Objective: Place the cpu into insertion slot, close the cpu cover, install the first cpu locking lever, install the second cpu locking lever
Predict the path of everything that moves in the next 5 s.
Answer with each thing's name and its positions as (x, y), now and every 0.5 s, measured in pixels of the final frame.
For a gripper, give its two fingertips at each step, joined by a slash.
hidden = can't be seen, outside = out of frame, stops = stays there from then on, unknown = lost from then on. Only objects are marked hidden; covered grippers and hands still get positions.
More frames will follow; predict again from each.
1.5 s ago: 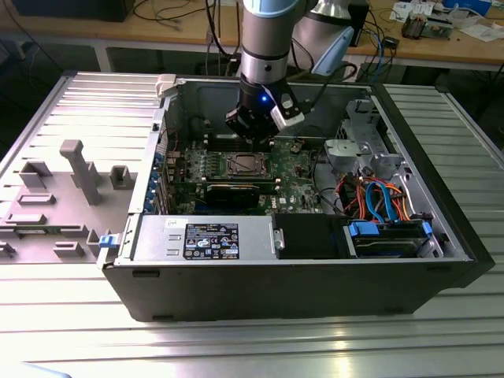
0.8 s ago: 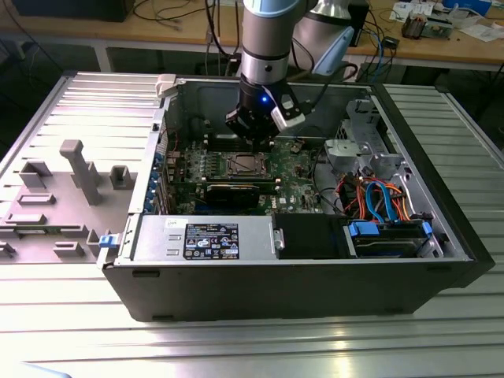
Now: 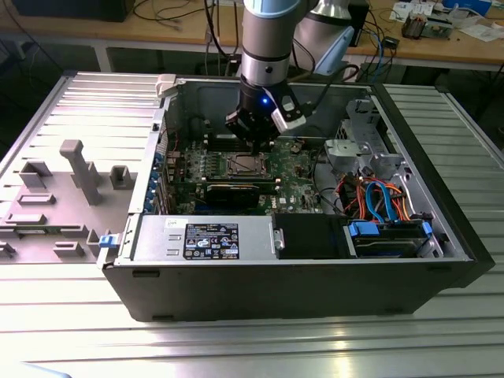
gripper: (256, 153)/(255, 153) (256, 157)/(256, 157) (257, 155)/(256, 155) (257, 154)/(257, 154) (257, 156)/(257, 156) (250, 159)/(249, 159) (244, 163)/(244, 163) (239, 166)/(239, 166) (238, 172)/(238, 172) (237, 171)/(237, 171) (239, 162)/(239, 162)

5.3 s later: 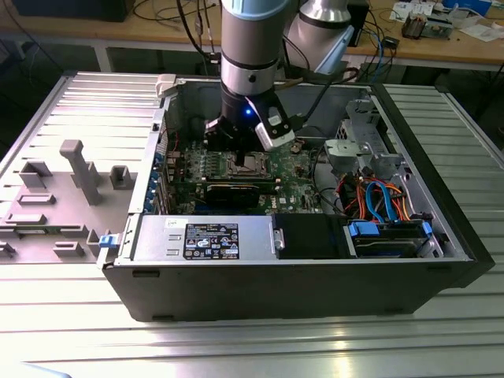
gripper: (241, 162)/(240, 162) (236, 163)/(236, 163) (236, 165)/(235, 165) (236, 165)/(236, 165) (236, 165)/(236, 165) (237, 165)/(236, 165) (234, 166)/(234, 166) (236, 169)/(236, 169) stops

